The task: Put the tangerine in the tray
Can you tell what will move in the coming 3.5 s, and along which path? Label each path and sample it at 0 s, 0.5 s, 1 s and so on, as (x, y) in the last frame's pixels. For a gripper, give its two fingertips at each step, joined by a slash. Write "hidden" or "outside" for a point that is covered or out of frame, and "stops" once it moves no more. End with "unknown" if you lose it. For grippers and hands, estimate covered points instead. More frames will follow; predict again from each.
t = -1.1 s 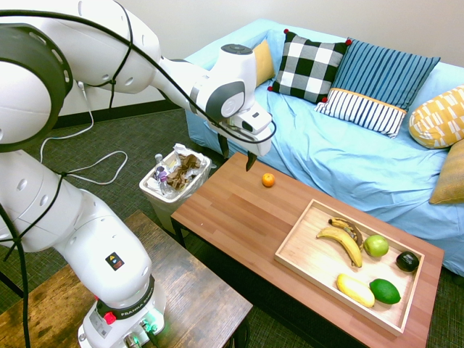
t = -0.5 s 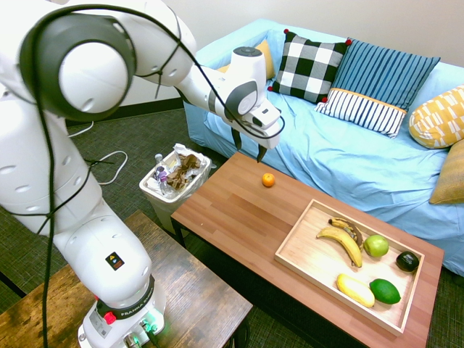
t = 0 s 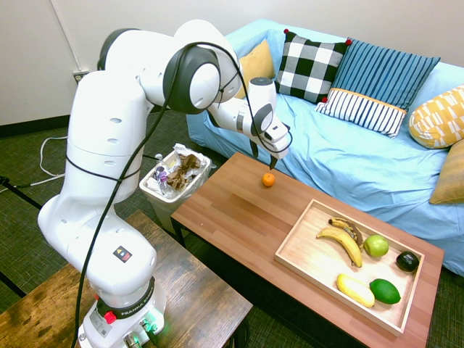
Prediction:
orange tangerine: (268, 180) (268, 180) (268, 180) (271, 180) (288, 183) (308, 209) (315, 241) (311, 249)
gripper: (272, 168)/(258, 157) (277, 180)/(265, 170) (275, 185)/(263, 175) (273, 185)/(264, 177) (284, 176)/(278, 170) (322, 218)/(315, 210) (318, 250)/(312, 242) (315, 255)/(309, 248)

